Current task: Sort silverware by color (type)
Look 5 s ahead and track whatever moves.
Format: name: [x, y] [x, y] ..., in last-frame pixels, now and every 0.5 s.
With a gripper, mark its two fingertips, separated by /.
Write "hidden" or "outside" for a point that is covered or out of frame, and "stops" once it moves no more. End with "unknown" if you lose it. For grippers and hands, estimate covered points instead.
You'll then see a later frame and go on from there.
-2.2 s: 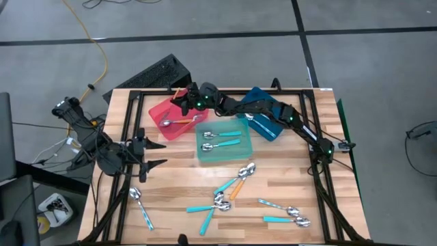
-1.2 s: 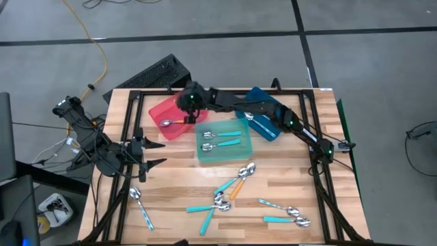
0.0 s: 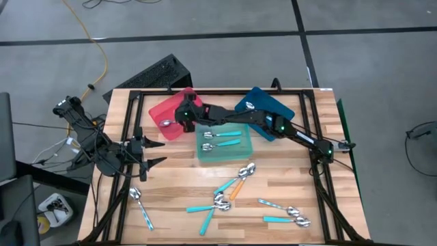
robot's left gripper: [165, 145]/[167, 157] [165, 145]/[167, 157] [165, 145]/[167, 157] [165, 147]/[167, 159] [164, 153]/[164, 165] [156, 190]/[152, 200] [147, 196]/[142, 206] [145, 196]/[138, 206] [146, 202]/[138, 210] [148, 205]/[140, 213] [149, 203]/[141, 210]
robot's right gripper: [181, 110]/[182, 107] [182, 108]/[183, 105] [179, 113]/[180, 106] [175, 117]/[177, 107] [190, 106]/[190, 93] [210, 99]/[212, 84] [213, 106]/[213, 91] [214, 106]/[214, 91] [214, 106]/[215, 91] [217, 107]/[217, 93] [220, 109]/[220, 95]

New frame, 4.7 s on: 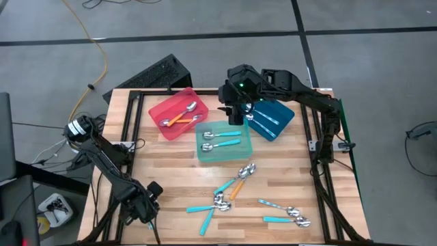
spoon with blue patterned handle: [141, 208] hidden [147, 203] [150, 197] [154, 192] [163, 188] [176, 182] [187, 174] [198, 163] [208, 148] [215, 144]
robot's left gripper: [150, 204]/[141, 212] [150, 201]/[141, 208] [150, 201]/[148, 202] [151, 197]/[151, 198] [156, 190]/[155, 191] [161, 188]/[161, 188] [182, 179]/[182, 179] [191, 170]/[191, 171] [200, 165]/[200, 165] [207, 151]/[207, 151] [214, 144]/[214, 145]
robot's right gripper: [218, 108]/[218, 94] [221, 110]/[221, 96] [223, 112]/[222, 98] [240, 125]/[239, 111] [263, 124]/[262, 108] [282, 119]/[284, 103] [288, 118]/[291, 102] [272, 130]/[276, 117] [250, 140]/[253, 128] [236, 140]/[240, 127] [220, 142]/[224, 126]

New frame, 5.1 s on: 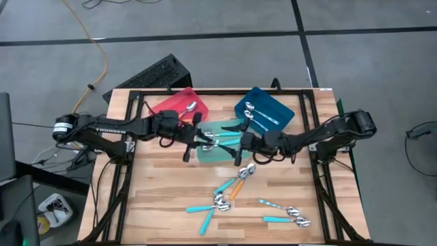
spoon with blue patterned handle: [216, 143] [218, 141] [218, 139] [218, 138] [219, 136] [242, 118] [255, 111] [261, 109] [265, 109] stops
robot's left gripper: [214, 142]/[214, 143] [217, 142]/[217, 143] [219, 142]/[219, 142] [219, 141]/[219, 142] [210, 134]/[208, 144] [191, 131]/[189, 142] [185, 131]/[184, 142] stops
robot's right gripper: [217, 144]/[222, 127] [210, 147]/[213, 130] [211, 141]/[213, 132] [212, 138]/[212, 136] [214, 135]/[214, 133] [233, 105]/[234, 103] [254, 97]/[255, 96] [258, 106]/[260, 105] [263, 108]/[264, 107] [261, 110]/[262, 109] [260, 111]/[261, 110]

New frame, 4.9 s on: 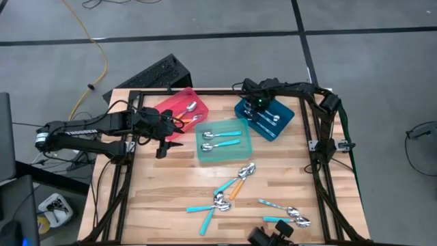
robot's left gripper: [184, 134]/[182, 144] [184, 134]/[182, 144] [184, 134]/[182, 144] [185, 139]/[182, 149] [188, 160]/[183, 171] [182, 176]/[176, 187] stops
robot's right gripper: [260, 111]/[261, 109] [255, 110]/[257, 108] [254, 111]/[257, 107] [255, 106]/[258, 101] [254, 127]/[256, 120] [230, 175]/[228, 167] [229, 187]/[226, 180] [229, 189]/[226, 182] [230, 189]/[227, 179] [232, 183]/[230, 177] [231, 181]/[230, 179]

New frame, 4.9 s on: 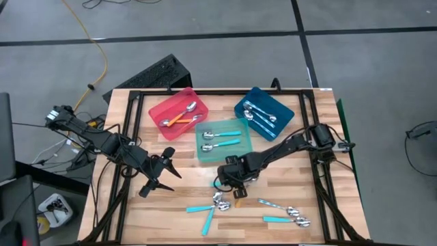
teal-handled spoon: [233, 180] [232, 180] [228, 178] [225, 175] [226, 167] [230, 157] [234, 146] [237, 139] [237, 135] [231, 135] [223, 137]
robot's left gripper: [181, 178]/[174, 190] [181, 178]/[175, 190] [179, 174]/[173, 185] [177, 166]/[172, 178] [177, 161]/[173, 174] [175, 151]/[172, 165] [167, 136]/[166, 150] stops
robot's right gripper: [232, 181]/[231, 179] [230, 180]/[229, 178] [226, 178]/[226, 176] [220, 178]/[219, 175] [216, 176]/[215, 173] [217, 165]/[216, 162] [231, 149]/[231, 145] [234, 142]/[234, 139] [237, 136]/[237, 132] [229, 134]/[229, 131] [220, 139]/[220, 136]

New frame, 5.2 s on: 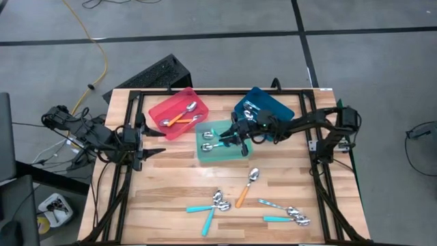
teal-handled spoon: [221, 138] [219, 138] [217, 137] [223, 137] [226, 137] [225, 140] [225, 141] [226, 142] [227, 150] stops
robot's right gripper: [219, 139]/[218, 137] [219, 140]/[218, 138] [215, 139]/[215, 136] [218, 142]/[218, 140] [223, 142]/[223, 139] [221, 143]/[221, 140] [225, 144]/[225, 142] [225, 144]/[225, 141] [222, 144]/[223, 139] [220, 141]/[220, 135] [238, 141]/[238, 135]

